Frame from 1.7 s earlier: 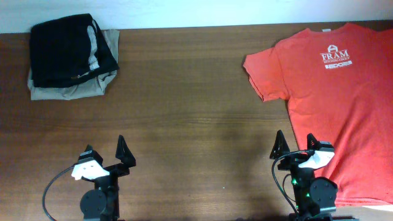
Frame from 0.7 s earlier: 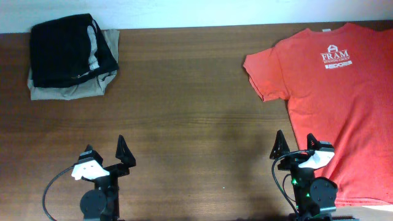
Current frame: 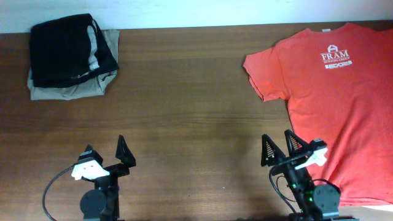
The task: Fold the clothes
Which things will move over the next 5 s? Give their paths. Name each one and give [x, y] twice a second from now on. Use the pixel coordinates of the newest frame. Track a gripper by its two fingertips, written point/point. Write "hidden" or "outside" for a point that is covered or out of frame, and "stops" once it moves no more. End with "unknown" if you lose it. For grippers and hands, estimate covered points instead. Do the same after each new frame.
red T-shirt with white logo: [336, 109] [336, 109] [334, 109] [329, 109] [325, 109] [259, 115] [229, 123] stops
robot's right gripper: [265, 136]/[286, 132] [260, 85]/[286, 88] [250, 87]/[271, 90] [252, 95]/[269, 94] [238, 86]/[239, 86] [130, 126]/[131, 125] [160, 118]/[184, 112] [296, 105]/[306, 111] [323, 123]/[326, 125] [361, 161]/[364, 168] [353, 109]/[369, 138]

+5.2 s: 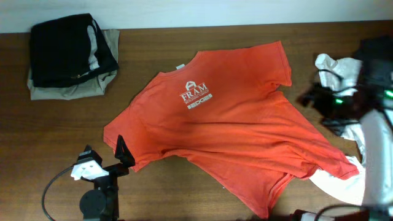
red T-shirt with white logo: [228, 123] [228, 123] [228, 123] [228, 123] [228, 123] [228, 123] [224, 123] [215, 122] [213, 122] [211, 121] [225, 112]
robot's left gripper: [91, 145]/[120, 136] [91, 145]/[120, 136] [103, 134]/[134, 135] [130, 112]/[155, 108] [107, 140]/[135, 133] [106, 146]/[134, 139] [118, 144]/[131, 140] [119, 133]/[119, 133] [112, 132]/[112, 132] [114, 132]/[115, 131] [154, 109]/[154, 109]
robot's right gripper: [297, 100]/[319, 121] [248, 113]/[272, 125] [246, 116]/[270, 127] [247, 117]/[272, 128] [248, 116]/[273, 127] [248, 116]/[273, 127] [249, 120]/[275, 131] [241, 154]/[271, 162] [267, 125]/[291, 140] [277, 119]/[278, 119] [280, 31]/[304, 44]

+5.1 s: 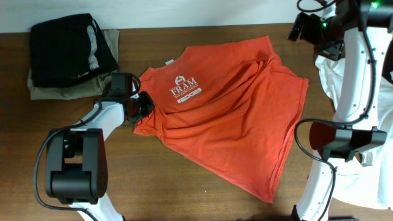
red T-shirt with white logo: [228, 110] [228, 110] [228, 110] [220, 110] [210, 110] [201, 123] [198, 69] [212, 44] [212, 73] [212, 101] [215, 113]
robot's left gripper: [152, 108]/[152, 108] [149, 113]/[150, 112] [148, 113]/[149, 112] [147, 113]/[148, 112] [139, 106]/[139, 106] [78, 95]/[78, 95] [114, 0]/[114, 0] [116, 32]/[116, 32] [123, 86]/[123, 86] [134, 151]/[134, 151] [135, 163]/[139, 162]
robot's right gripper: [285, 38]/[314, 51] [279, 122]/[315, 133] [257, 187]/[282, 205] [261, 194]/[270, 202] [270, 162]/[270, 162] [363, 103]/[363, 103] outside [328, 51]/[328, 51] [335, 90]/[335, 91] [324, 134]/[324, 135] [342, 148]/[342, 149]

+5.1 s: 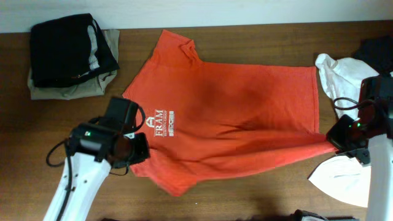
red T-shirt with white logo: [216, 114] [216, 115] [216, 114] [216, 113] [216, 109] [216, 105] [216, 104] [216, 104] [216, 106] [216, 110] [216, 114]
robot's left gripper: [136, 156]/[141, 155] [139, 178]/[167, 169] [153, 185]/[175, 177] [165, 176]/[165, 176] [172, 123]/[172, 123] [165, 116]/[165, 116] [148, 106]/[176, 105] [158, 135]/[164, 135] [141, 138]/[141, 138] [122, 128]/[136, 123] [138, 119]/[158, 114]
robot's right gripper: [340, 146]/[341, 146] [329, 150]/[329, 150] [327, 148]/[328, 148] [328, 144]/[328, 144] [324, 127]/[324, 127] [321, 113]/[321, 113] [310, 126]/[319, 133] [297, 146]/[305, 151] [300, 157]/[300, 157] [310, 156]/[316, 161] [300, 136]/[325, 155]

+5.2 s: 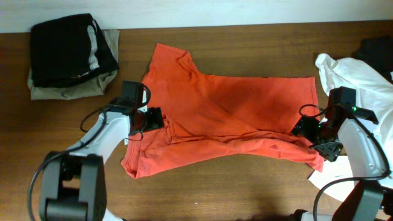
red T-shirt with white logo: [216, 116] [216, 116] [216, 116] [216, 115] [213, 118] [208, 122] stops
robot's left gripper: [142, 128]/[162, 123] [153, 124]/[153, 124] [136, 108]/[138, 107] [136, 129]/[147, 126] [147, 142]/[147, 142] [121, 152]/[121, 152] [107, 111]/[131, 101] [153, 74]/[173, 72] [173, 74]/[189, 72] [178, 74]/[186, 73] [182, 74]/[182, 74]
robot's right gripper: [295, 135]/[319, 153] [294, 136]/[318, 154] [294, 135]/[318, 153] [298, 144]/[307, 151] [298, 153]/[299, 154] [298, 153]/[298, 153] [308, 102]/[333, 122] [286, 94]/[312, 106] [284, 100]/[310, 112] [286, 100]/[313, 111] [291, 78]/[314, 88]

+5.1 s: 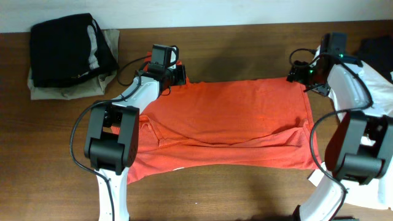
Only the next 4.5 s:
red T-shirt with white logo: [208, 123] [208, 123] [208, 123] [208, 123] [208, 123] [209, 125] [209, 129] [209, 134] [208, 141] [205, 144]
robot's left gripper: [182, 74]/[182, 74] [182, 77]/[182, 77] [182, 77]/[182, 77] [182, 77]/[182, 77] [181, 76]/[181, 76] [175, 73]/[175, 73] [162, 89]/[162, 89] [154, 99]/[154, 99] [146, 113]/[146, 113] [127, 136]/[145, 138]
robot's right gripper: [289, 78]/[312, 88] [289, 74]/[312, 86] [288, 74]/[311, 84] [287, 80]/[305, 84] [296, 85]/[297, 85] [301, 91]/[301, 91] [301, 102]/[302, 102] [311, 105]/[311, 106] [315, 127]/[315, 127] [305, 134]/[321, 142]

